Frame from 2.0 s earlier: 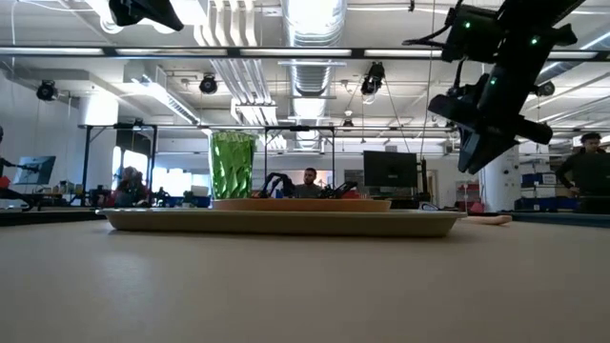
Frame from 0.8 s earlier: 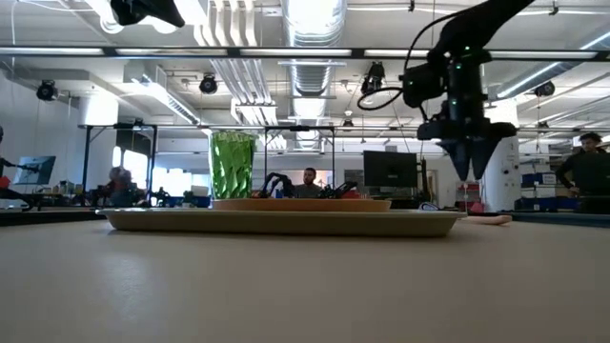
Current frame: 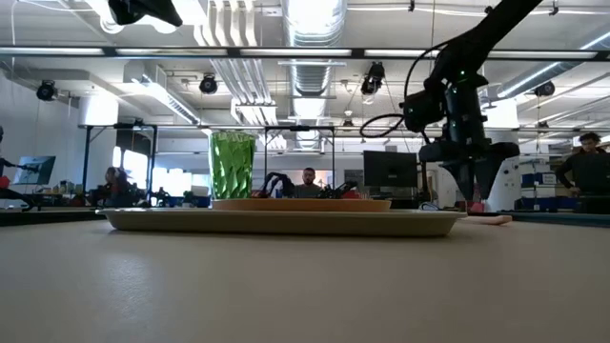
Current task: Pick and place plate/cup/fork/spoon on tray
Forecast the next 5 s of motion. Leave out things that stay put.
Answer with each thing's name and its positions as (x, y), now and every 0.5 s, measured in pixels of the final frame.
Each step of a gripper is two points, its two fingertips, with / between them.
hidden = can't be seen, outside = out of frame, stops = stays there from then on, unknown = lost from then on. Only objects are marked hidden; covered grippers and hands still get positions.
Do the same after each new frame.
fork with pink handle: (471, 218) (471, 218) (468, 218) (464, 218) (464, 218) (463, 218) (455, 210) (449, 161) (422, 152) (407, 173) (424, 178)
robot's left gripper: (181, 22)/(181, 22) (181, 21)/(181, 21) (181, 21)/(181, 21) (182, 21)/(182, 21) (183, 22)/(183, 22) (183, 23)/(183, 23) (183, 23)/(183, 23) (184, 23)/(184, 23) (182, 21)/(182, 21) (174, 11)/(174, 11) (169, 10)/(169, 10)
robot's right gripper: (472, 202)/(486, 201) (476, 217)/(490, 217) (474, 221)/(487, 221) (458, 202)/(471, 203) (467, 212)/(480, 212) (473, 230)/(487, 229) (473, 224)/(476, 224) (445, 158)/(448, 158) (421, 135)/(425, 137) (395, 176)/(399, 178) (422, 173)/(427, 175)

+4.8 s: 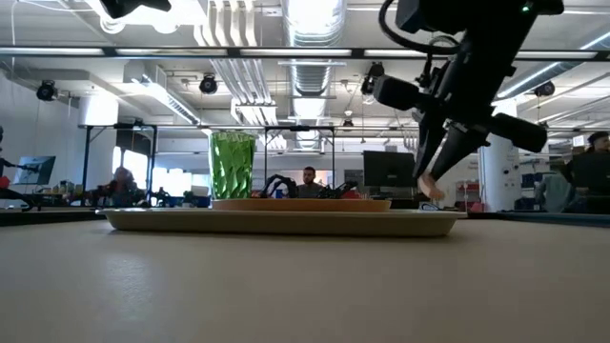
fork with pink handle: (423, 174) (426, 184) (417, 202) (411, 211) (408, 215) hidden hidden hidden hidden hidden hidden
orange plate: (301, 206) (301, 206) (301, 206) (301, 206) (299, 206) (294, 206) (292, 206) (292, 206) (292, 206) (269, 200) (265, 206)
robot's left gripper: (170, 7)/(170, 7) (169, 10)/(169, 10) (166, 8)/(166, 8) (163, 5)/(163, 5) (158, 11)/(158, 11) (172, 40)/(172, 40) (197, 97)/(197, 97) (217, 158)/(217, 158) (222, 193)/(222, 193) (194, 211)/(194, 211) (212, 174)/(212, 174)
robot's right gripper: (421, 174)/(426, 175) (424, 189)/(430, 190) (416, 213)/(421, 215) (407, 218)/(425, 221) (385, 167)/(403, 172) (408, 94)/(422, 96) (411, 59)/(411, 59) outside stops

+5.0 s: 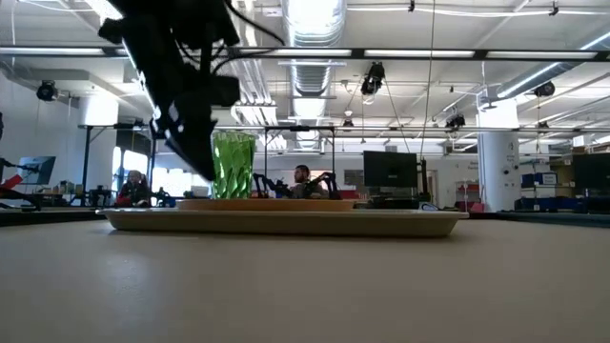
orange plate: (265, 206) (265, 206) (265, 206) (265, 206) (267, 206) (290, 206) (313, 206) (322, 206) stops
beige tray: (282, 222) (282, 222) (282, 222) (282, 222) (285, 222) (312, 222) (338, 222) (349, 222) stops
green translucent cup: (232, 171) (232, 171) (232, 171) (232, 171) (234, 171) (244, 171) (255, 171) stops
robot's left gripper: (212, 174)/(212, 174) (146, 141)/(146, 141) (111, 171)/(111, 171) (125, 197)/(125, 197) (122, 223)/(122, 223) (152, 217)/(152, 217) (166, 205)/(166, 205) (154, 163)/(154, 163) (51, 89)/(51, 89) outside outside

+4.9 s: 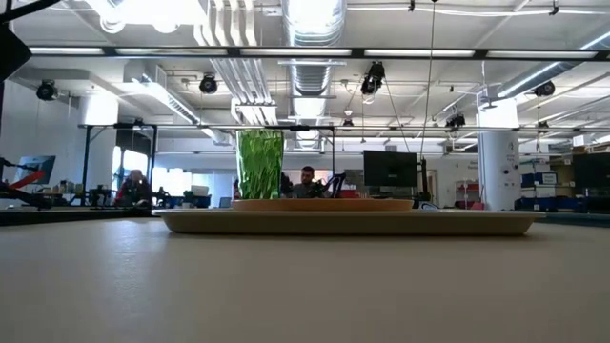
metal spoon: hidden hidden hidden hidden hidden (265, 250) (284, 241) (288, 252) stops
robot's left gripper: outside outside outside outside (228, 206)/(228, 206) (276, 235)/(276, 235) (292, 222)/(297, 216) (324, 180)/(331, 171) (277, 13)/(277, 12) outside outside
robot's right gripper: (429, 2)/(429, 2) (429, 2)/(429, 2) (428, 1)/(428, 1) (427, 1)/(427, 1) (427, 0)/(427, 0) outside outside outside (431, 0)/(431, 0) outside (314, 31)/(314, 32)

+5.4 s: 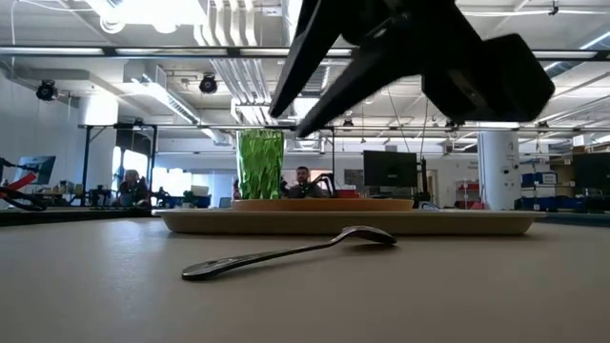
metal spoon: (288, 252) (288, 252) (282, 252) (278, 252) (278, 252) (278, 252) (315, 257) (377, 267) (445, 276) (519, 283) (519, 283)
robot's right gripper: (279, 88)/(294, 101) (322, 164)/(359, 183) (301, 184)/(334, 201) (306, 210)/(342, 228) (295, 121)/(323, 141) (231, 91)/(255, 114) (253, 189)/(281, 208) (269, 198)/(304, 221) (408, 191)/(451, 208) (394, 84)/(426, 95) (440, 135)/(477, 144)

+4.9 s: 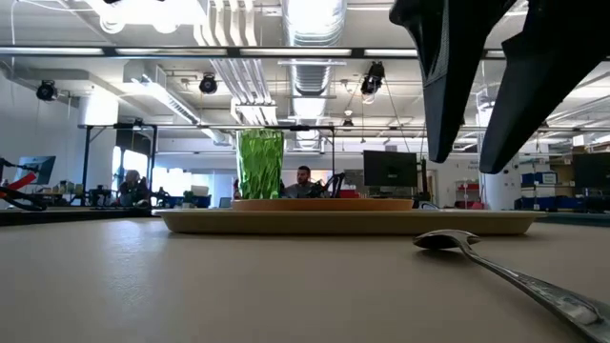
metal spoon: (519, 283) (519, 283) (519, 283) (509, 284) (451, 268) (463, 218) (591, 181) hidden (601, 181) (589, 218) (581, 240)
robot's right gripper: (439, 133)/(476, 141) (441, 173)/(480, 183) (454, 217)/(489, 225) (450, 240)/(476, 247) (364, 202)/(365, 202) (481, 237)/(482, 237) outside outside outside outside outside

